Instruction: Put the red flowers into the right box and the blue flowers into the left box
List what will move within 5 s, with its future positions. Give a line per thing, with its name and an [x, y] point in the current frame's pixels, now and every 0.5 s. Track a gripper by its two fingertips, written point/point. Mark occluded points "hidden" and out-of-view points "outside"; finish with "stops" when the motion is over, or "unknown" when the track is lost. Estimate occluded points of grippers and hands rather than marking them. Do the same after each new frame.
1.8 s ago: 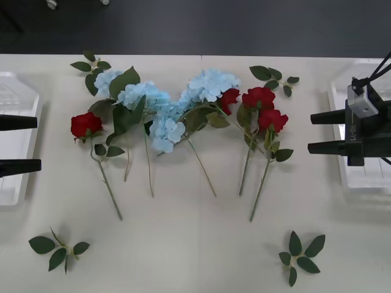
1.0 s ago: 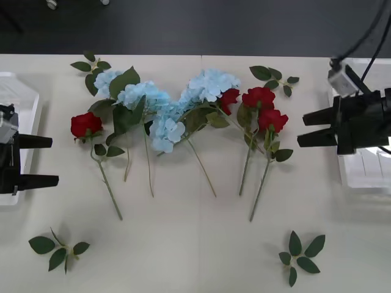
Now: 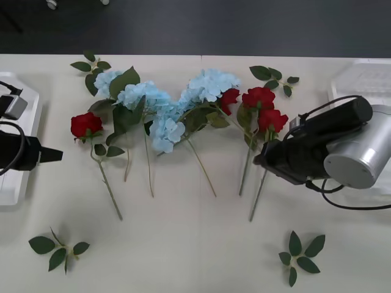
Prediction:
red rose: [96, 150] [96, 150] [96, 150] [96, 150] [98, 150] [99, 151] [101, 144] [89, 127] [84, 108] [95, 93] [99, 83]
red rose: [271, 148] [271, 148] [271, 148] [268, 147] [268, 147] [268, 146] [271, 144] [280, 125] [336, 107] [380, 79] [390, 78]
robot's left gripper: [59, 155]/[27, 150] [75, 151]/[41, 159] [97, 150]/[64, 159] [109, 146]/[79, 155] [111, 155]/[81, 163] [110, 160]/[89, 165] [104, 160]/[104, 160] [96, 146]/[95, 146] [91, 128]/[91, 128] [103, 123]/[103, 123] [117, 122]/[117, 121]
robot's right gripper: [257, 161]/[276, 172] [269, 150]/[287, 160] [269, 144]/[287, 153] [264, 141]/[281, 149] [262, 144]/[280, 152] [262, 144]/[272, 148] [268, 145]/[269, 145] [275, 125]/[275, 126] [331, 106]/[331, 106] outside outside

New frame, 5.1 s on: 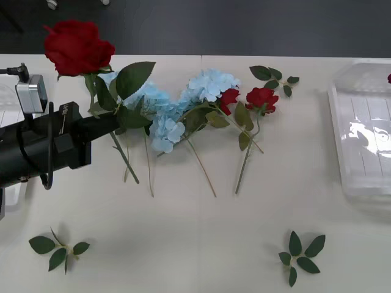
red rose: [100, 81] [89, 73] [105, 76] [176, 86] [210, 76] [217, 71] [218, 70] [217, 69] [224, 64] [258, 45] [322, 23]
red rose: [390, 79] [385, 110] [382, 129] stops
robot's left gripper: [117, 119]/[117, 119] [109, 122]/[109, 121] [125, 125]/[125, 124] [177, 129]/[177, 129] [201, 124]/[201, 123] [204, 117]/[205, 116] [204, 117]/[205, 116] [204, 117]/[205, 116] [203, 121]/[205, 112] [198, 144]/[210, 92] [197, 146]/[209, 94]
robot's right gripper: outside outside [389, 111]/outside [329, 68]/[353, 59] [270, 131]/[291, 118] [223, 165]/[241, 144] [170, 158]/[189, 132] [163, 151]/[172, 139] [170, 138]/[171, 138] [195, 115]/[195, 114] [268, 107]/[268, 106]

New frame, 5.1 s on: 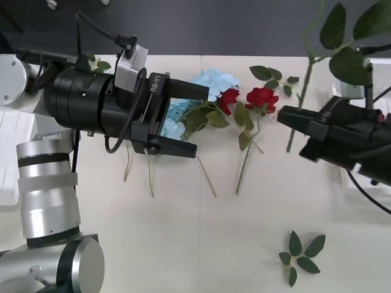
red rose: [336, 21] hidden hidden hidden hidden [383, 116] stops
blue hydrangea: [121, 105] [121, 105] [121, 105] [121, 105] [121, 105] [121, 105] [123, 104] [127, 103] [130, 102] [117, 85] [94, 57]
blue hydrangea: [145, 121] [145, 121] [145, 121] [145, 121] [145, 121] [145, 121] [146, 121] [148, 121] [150, 120] [145, 118] [137, 114]
robot's left gripper: [195, 147]/[207, 96] [147, 132]/[148, 92] [124, 126]/[109, 106] [113, 133]/[88, 123] [126, 145]/[99, 136] [137, 139]/[108, 138] [139, 140]/[111, 138] [146, 142]/[118, 139] [134, 141]/[131, 140] [130, 129]/[130, 129] [102, 109]/[102, 109]
robot's right gripper: [279, 111]/[280, 111] outside outside outside outside outside [370, 146]/outside [293, 141]/[316, 141] [238, 151]/[259, 154] [239, 149]/[258, 154] [238, 141]/[256, 149]

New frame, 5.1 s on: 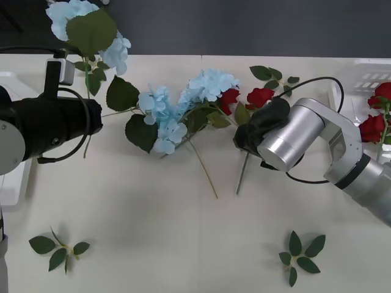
red rose: [253, 125] [253, 125] [253, 125] [253, 125] [253, 125] [255, 126] [265, 104] [299, 80] [335, 59] [378, 50] [390, 82]
blue hydrangea: [90, 52] hidden hidden hidden hidden hidden [7, 117] stops
blue hydrangea: [214, 102] [214, 102] [214, 102] [213, 103] [213, 103] [212, 101] [208, 93] [209, 96] stops
robot's left gripper: [96, 108]/[96, 108] [33, 133]/[33, 133] outside outside outside outside outside [4, 133]/outside [64, 158]/[40, 131] [93, 149]/[78, 115] [108, 130]/[94, 99]
robot's right gripper: [239, 140]/[257, 148] [241, 139]/[258, 147] [239, 141]/[257, 150] [239, 142]/[256, 150] [246, 146]/[255, 149] [250, 149]/[251, 149] [261, 128]/[261, 128] [308, 106]/[309, 106] [355, 86]/[355, 86] outside outside

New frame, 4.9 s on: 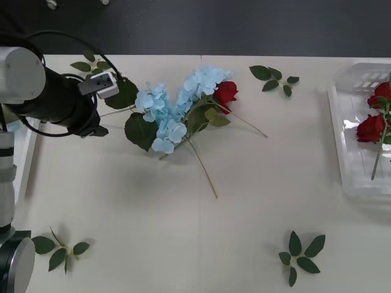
red rose: [390, 82] hidden hidden [380, 103] [383, 101] [383, 101] hidden [383, 101] stops
blue hydrangea: [133, 110] [133, 110] [133, 110] [133, 109] [133, 109] [135, 112] [126, 98] [98, 78] hidden hidden hidden
robot's left gripper: [104, 130]/[90, 99] [119, 131]/[105, 103] [126, 133]/[112, 106] [127, 133]/[113, 106] [125, 132]/[111, 107] [118, 121]/[117, 119] [115, 117]/[115, 117] [69, 100]/[69, 99] [11, 119]/[10, 119] outside outside
robot's right gripper: outside outside outside outside outside [352, 92]/[367, 84] [268, 104]/[279, 93] [249, 114]/[259, 103] [247, 118]/[256, 109] [234, 121]/[242, 111] [221, 121]/[229, 112]

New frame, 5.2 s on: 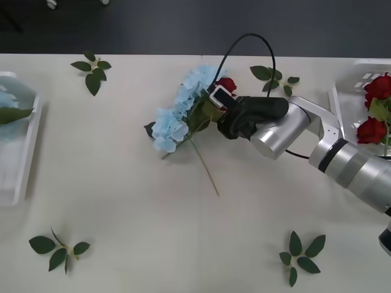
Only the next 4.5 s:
blue hydrangea: [207, 96] [204, 93] stops
robot's left gripper: outside outside outside outside [46, 142]/[8, 142] [83, 141]/[48, 147] [106, 146]/[73, 152] [124, 142]/[95, 149] [133, 140]/[104, 146] [129, 139]/[102, 139]
robot's right gripper: [221, 120]/[229, 110] [219, 114]/[227, 104] [225, 107]/[233, 97] [226, 108]/[234, 98] [229, 110]/[237, 100] [223, 117]/[239, 98] [223, 118]/[239, 99] [221, 117]/[237, 98] [216, 117]/[232, 98] [225, 110]/[227, 107]

